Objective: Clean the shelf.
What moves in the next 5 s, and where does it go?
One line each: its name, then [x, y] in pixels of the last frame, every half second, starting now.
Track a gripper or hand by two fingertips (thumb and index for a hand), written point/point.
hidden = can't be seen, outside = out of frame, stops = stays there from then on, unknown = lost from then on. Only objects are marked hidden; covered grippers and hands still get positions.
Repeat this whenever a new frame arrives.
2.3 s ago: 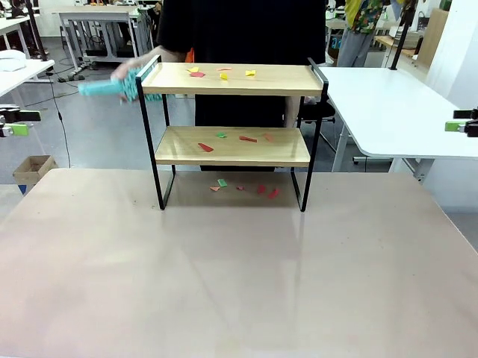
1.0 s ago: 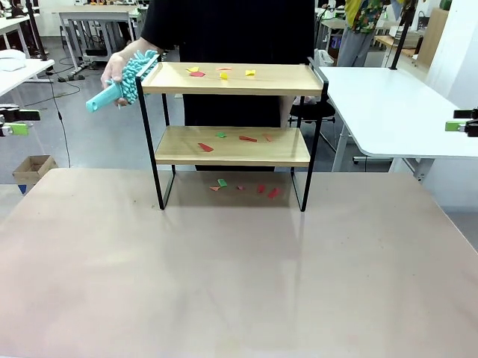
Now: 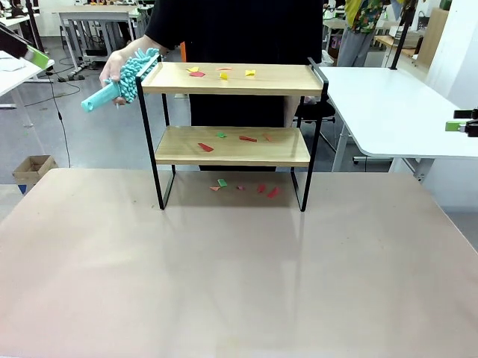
turquoise microfiber duster: [127, 78] [128, 76] [131, 77] [132, 77] [132, 77] [132, 77] [135, 78] [134, 85] [134, 90] [111, 103] [61, 142]
left gripper: [48, 64]/[51, 60] [82, 80]/[86, 73] [85, 78]/[90, 71] [104, 95]/[110, 81] [113, 109]/[118, 91] [110, 109]/[114, 92] [106, 109]/[108, 98] [100, 110]/[102, 102] [100, 112]/[101, 104] [68, 117]/[70, 108] outside
hand on the left: [115, 79]/[103, 86] [116, 78]/[104, 84] [118, 79]/[106, 85] [120, 79]/[109, 86] [120, 79]/[108, 86] [119, 79]/[108, 86] [124, 81]/[111, 85] [124, 97]/[114, 103] [165, 123]/[158, 132] [193, 134]/[187, 143] [192, 134]/[187, 143]

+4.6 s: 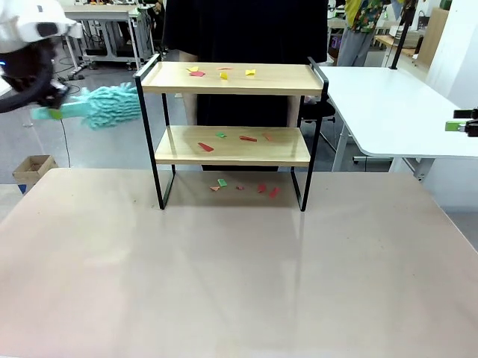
turquoise microfiber duster: [103, 107] [51, 151] [56, 204] [61, 217] [63, 225] [63, 225] [63, 225] [63, 225] [78, 195] [183, 54] [239, 17]
left gripper: [58, 118]/[60, 109] outside outside outside outside outside outside outside outside [1, 10]/[6, 3] outside
hand on the left: [193, 134]/[187, 143] [192, 134]/[187, 143] [193, 134]/[187, 143] [193, 133]/[188, 142] [205, 95]/[198, 101] [220, 57]/[209, 61] [223, 57]/[210, 63] [221, 55]/[210, 63] [219, 52]/[211, 63] outside [189, 133]/[185, 142]

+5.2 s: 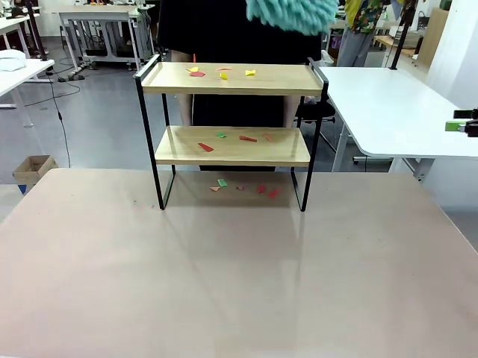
turquoise microfiber duster: [261, 3] [286, 2] [301, 9] [297, 26] [297, 38] [300, 65] [291, 72] [252, 67] [193, 62] [151, 56] [157, 41]
yellow paper scrap: [193, 69] [193, 69] [193, 69] [193, 69] [193, 69] [193, 69] [193, 69] [190, 69] [167, 81] [128, 144] [138, 175]
yellow paper scrap: [223, 76] [223, 76] [223, 76] [223, 76] [223, 76] [223, 76] [223, 76] [216, 76] [175, 85] [127, 150] [132, 186]
yellow paper scrap: [250, 72] [250, 72] [250, 72] [250, 72] [250, 72] [250, 72] [249, 72] [246, 72] hidden hidden [152, 72]
red paper scrap: [197, 74] [197, 74] [197, 74] [197, 74] [197, 74] [197, 74] [197, 74] [194, 74] [174, 87] [149, 161] [138, 203]
left gripper: outside outside outside [294, 35]/[308, 33] [305, 54]/[317, 51] [305, 85]/[316, 82] [294, 94]/[305, 92] [253, 87]/[264, 85] [184, 74]/[196, 74] [132, 65]/[144, 67] [148, 54]/[149, 53]

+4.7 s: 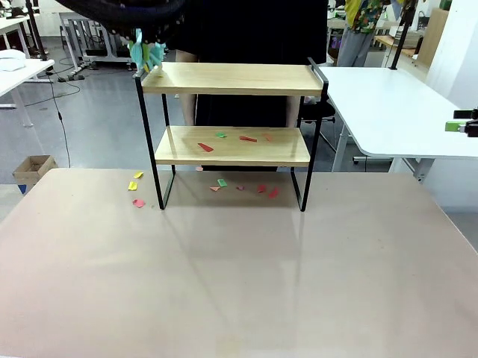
turquoise microfiber duster: [147, 47] [163, 37] [213, 28] [232, 77] [185, 140] [138, 203] [125, 223] stops
yellow paper scrap: [147, 68] [155, 75] [155, 75] hidden hidden [155, 75] stops
left gripper: [134, 58]/[146, 60] [157, 51]/[150, 48] [163, 35]/[159, 28] [139, 75]/[137, 66] [88, 124]/[89, 114] [37, 173]/[40, 163] [22, 191]/[27, 181] stops
hand on the right: [289, 134]/[291, 145] [289, 134]/[291, 145] [289, 134]/[291, 145] [288, 134]/[291, 145] [288, 134]/[290, 145] [288, 134]/[290, 145] [288, 134]/[290, 145] [288, 134]/[290, 145] [288, 134]/[291, 145] [253, 113]/[257, 119] [244, 124]/[245, 132]

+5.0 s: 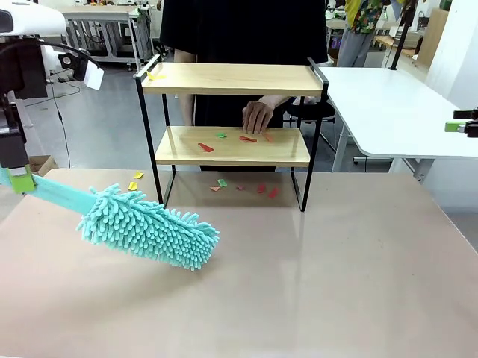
turquoise microfiber duster: [125, 223] [131, 220] [136, 218] [168, 196] [220, 161] [241, 148] [259, 137] [278, 131] [288, 131] [289, 131] [292, 137]
left gripper: [24, 192]/[28, 182] [27, 191]/[32, 181] [30, 191]/[35, 181] [56, 180]/[59, 170] [122, 163]/[122, 153] [183, 158]/[180, 150] [223, 150]/[219, 144] [266, 148]/[260, 144] [294, 154]/[285, 153] [302, 157]/[292, 158] [309, 165]/[299, 166]
hand on the right: [244, 124]/[245, 132] [245, 124]/[245, 132] [245, 124]/[245, 132] [249, 114]/[250, 121] [269, 113]/[272, 120] [291, 133]/[293, 143] outside outside outside outside outside

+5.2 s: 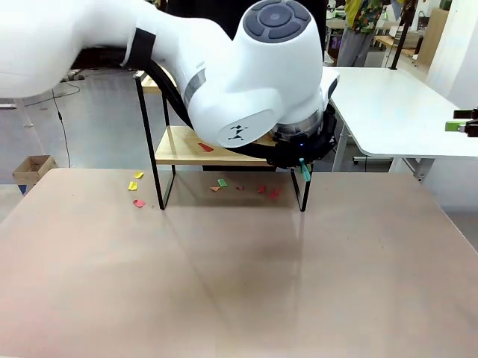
turquoise microfiber duster: [292, 140] [284, 140] [229, 139] [179, 138] [194, 132] [208, 127] [227, 146] [204, 176] [154, 216] [135, 233] [135, 232]
red paper scrap: [205, 148] [205, 148] hidden hidden hidden [134, 179] hidden hidden [134, 179] stops
red paper strip: hidden [248, 139] hidden hidden hidden [171, 183] [171, 183] hidden [171, 183] stops
left gripper: [309, 171]/[300, 172] [300, 172]/[292, 172] [234, 174]/[224, 174] [171, 174]/[161, 174] [181, 166]/[172, 164] [190, 157]/[182, 153] [162, 173]/[157, 166] [103, 186]/[102, 177] [50, 197]/[53, 187] [35, 201]/[39, 192] [35, 201]/[39, 191]

